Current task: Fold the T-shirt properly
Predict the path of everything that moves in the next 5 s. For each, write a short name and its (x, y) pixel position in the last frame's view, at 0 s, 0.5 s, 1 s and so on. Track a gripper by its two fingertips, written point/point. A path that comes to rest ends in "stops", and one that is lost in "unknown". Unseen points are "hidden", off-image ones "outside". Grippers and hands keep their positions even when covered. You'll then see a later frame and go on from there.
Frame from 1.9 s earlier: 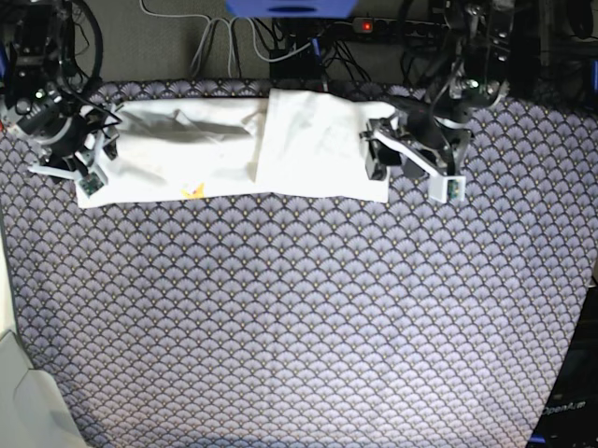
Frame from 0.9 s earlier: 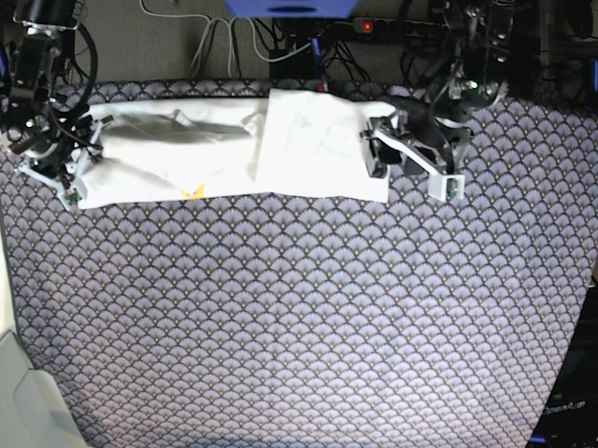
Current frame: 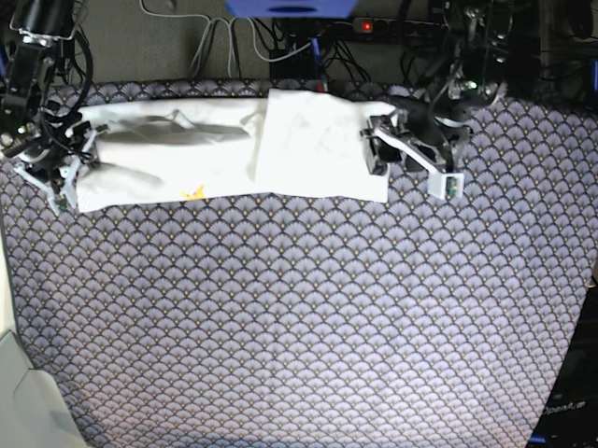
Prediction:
white T-shirt: (237, 150) (237, 150) (237, 150) (235, 156) (259, 154) (270, 156) (281, 156) (292, 156) (303, 155) (309, 155) (309, 154)
robot's left gripper: (401, 170)/(368, 171) (401, 167)/(369, 168) (402, 170)/(369, 171) (402, 171)/(369, 171) (438, 179)/(406, 183) (472, 165)/(442, 173) (475, 164)/(444, 172) (540, 161)/(514, 175) (545, 139)/(518, 153) (547, 140)/(520, 153) (544, 131)/(517, 144)
robot's right gripper: (95, 160)/(71, 170) (96, 159)/(71, 169) (96, 161)/(94, 162) (83, 182)/(80, 183) (129, 175)/(126, 177) (229, 182)/(227, 185) (270, 162)/(268, 165) (335, 157)/(333, 160) (372, 158)/(370, 161) (373, 153)/(360, 170) (400, 171)/(382, 202)

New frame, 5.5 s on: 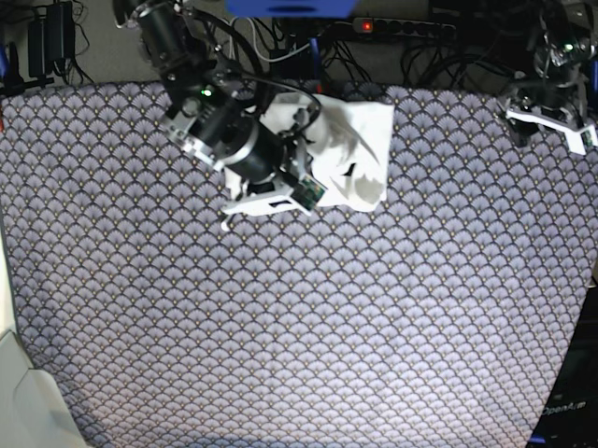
white T-shirt: (308, 154) (307, 152) (307, 151) (307, 151) (308, 150) (308, 150) (306, 153) (298, 167) (291, 181) stops
robot's left gripper: (543, 131)/(516, 144) (542, 128)/(515, 141) (541, 126)/(514, 139) (534, 106)/(507, 119) (483, 103)/(465, 109) (414, 100)/(414, 100) (372, 114)/(372, 114) (367, 154)/(367, 154) (381, 259)/(380, 259) (413, 158)/(413, 158) (373, 155)/(373, 155)
robot's right gripper: (314, 196)/(313, 197) (354, 114)/(353, 116) (354, 133)/(353, 135) (383, 140)/(383, 141) (362, 190)/(361, 192) (223, 262)/(221, 263) (206, 240)/(204, 242) (196, 229)/(195, 231) (187, 203)/(186, 205) (187, 191)/(186, 193) (184, 200)/(183, 202)

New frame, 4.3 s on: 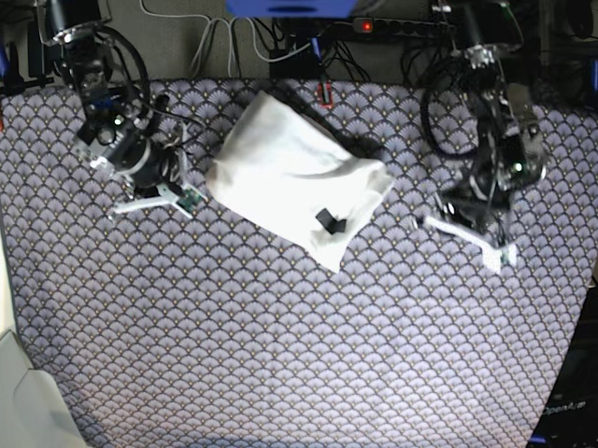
white T-shirt: (295, 182) (295, 182) (287, 189) (278, 204) (273, 212) stops
robot's left gripper: (438, 233)/(438, 233) (390, 135)/(390, 135) (352, 185)/(352, 185) (330, 237)/(330, 237) (320, 272)/(319, 272) (316, 295)/(315, 295) (430, 266)/(430, 266) (492, 194)/(491, 194) (507, 192)/(507, 192) (506, 183)/(506, 183) (506, 181)/(506, 181)
robot's right gripper: (184, 191)/(183, 193) (184, 202)/(183, 203) (186, 179)/(185, 180) (205, 153)/(204, 154) (205, 134)/(204, 135) (192, 166)/(191, 168) (265, 183)/(264, 184) (291, 146)/(290, 147) (296, 179)/(295, 180) (291, 183)/(290, 185) (291, 243)/(289, 244)

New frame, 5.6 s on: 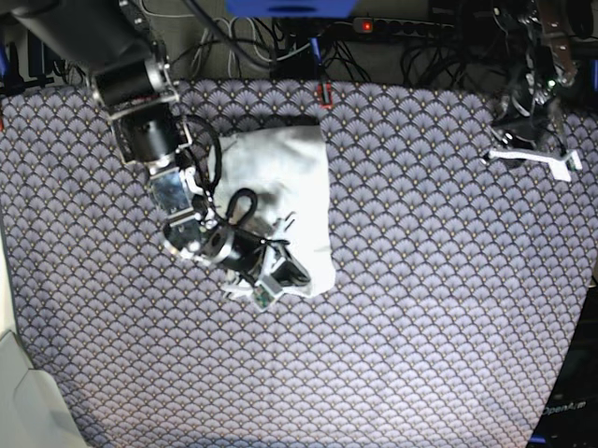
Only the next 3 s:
robot's left gripper: (506, 167)/(506, 167) (503, 155)/(503, 155) (507, 146)/(507, 146) (484, 114)/(484, 114) (396, 49)/(396, 48) outside (405, 12)/(404, 12)
robot's right gripper: (307, 277)/(306, 278) (291, 307)/(290, 308) (215, 301)/(214, 303) (130, 182)/(129, 183) (121, 59)/(120, 59) (140, 12)/(139, 13) (149, 13)/(148, 13)

